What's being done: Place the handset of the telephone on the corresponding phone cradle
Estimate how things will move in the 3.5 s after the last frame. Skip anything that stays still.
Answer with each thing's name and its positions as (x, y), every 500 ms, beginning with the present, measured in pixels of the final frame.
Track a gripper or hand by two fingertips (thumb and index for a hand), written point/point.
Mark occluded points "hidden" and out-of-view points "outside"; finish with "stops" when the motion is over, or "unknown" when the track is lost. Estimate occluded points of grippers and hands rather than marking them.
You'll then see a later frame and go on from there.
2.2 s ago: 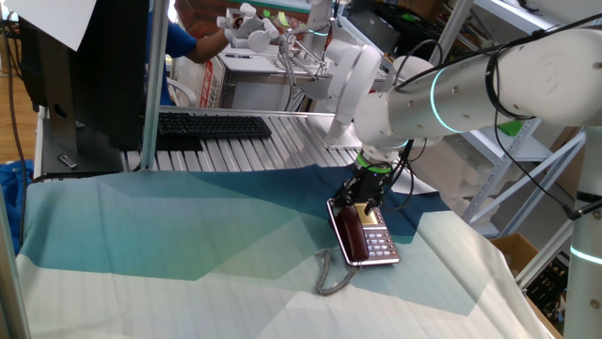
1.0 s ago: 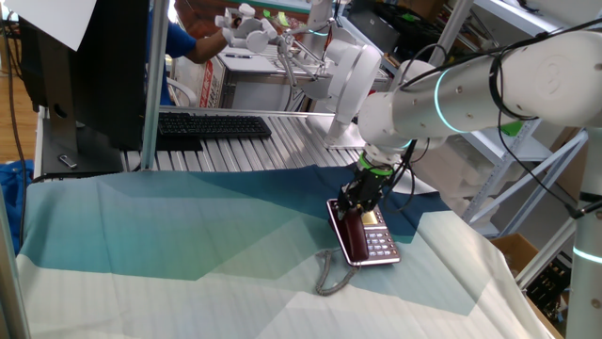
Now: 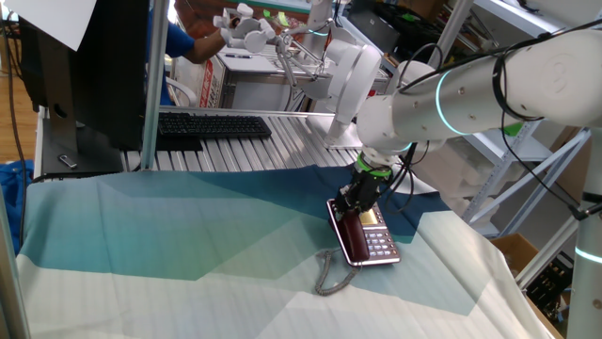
black robot gripper: (339, 219)/(359, 216) (338, 219)/(359, 216) (337, 219)/(358, 216) (337, 219)/(357, 216) (336, 219)/(357, 216) (333, 219)/(357, 216) (334, 214)/(364, 211) (345, 212)/(373, 211)
operator's hand: (229, 28)/(235, 21) (229, 29)/(235, 21) (229, 29)/(235, 21) (229, 29)/(234, 22) (229, 29)/(234, 22) (229, 29)/(234, 22) (232, 23)/(238, 15) (239, 16)/(245, 9)

